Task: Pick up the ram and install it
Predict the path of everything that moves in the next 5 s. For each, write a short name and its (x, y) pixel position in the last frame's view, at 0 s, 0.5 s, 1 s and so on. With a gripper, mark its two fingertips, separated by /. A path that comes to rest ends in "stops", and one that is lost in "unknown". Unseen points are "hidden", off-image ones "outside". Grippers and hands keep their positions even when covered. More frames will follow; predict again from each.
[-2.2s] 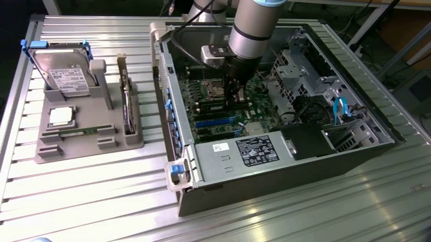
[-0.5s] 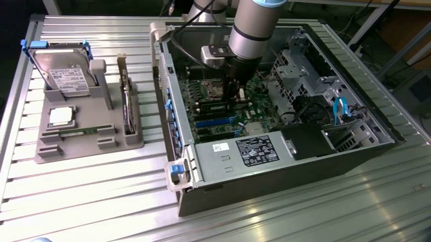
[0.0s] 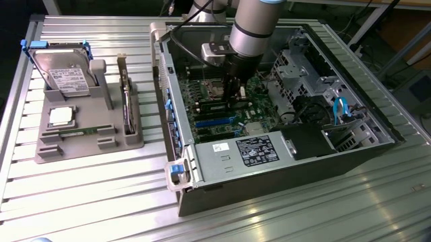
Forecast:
black robot gripper: (228, 108)/(226, 99) (229, 102)/(228, 94) (231, 98)/(230, 89) (231, 98)/(230, 89) (232, 98)/(231, 89) (232, 98)/(231, 89) (234, 96)/(233, 90) stops

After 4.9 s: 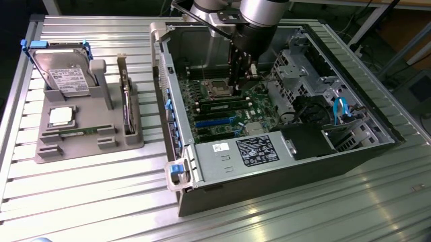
black robot gripper: (236, 94)/(235, 91) (237, 93)/(237, 90) (239, 92)/(238, 89) (240, 91)/(240, 88) (243, 91)/(242, 88) (246, 90)/(245, 88) (249, 90)/(249, 88) (251, 91)/(250, 88) (250, 93)/(249, 91) (249, 96)/(248, 93) (248, 97)/(247, 94)

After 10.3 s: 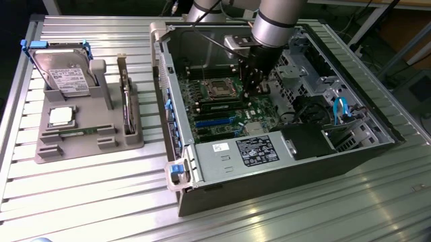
black robot gripper: (242, 101)/(242, 98) (237, 101)/(236, 98) (233, 101)/(232, 98) (230, 101)/(229, 98) stops

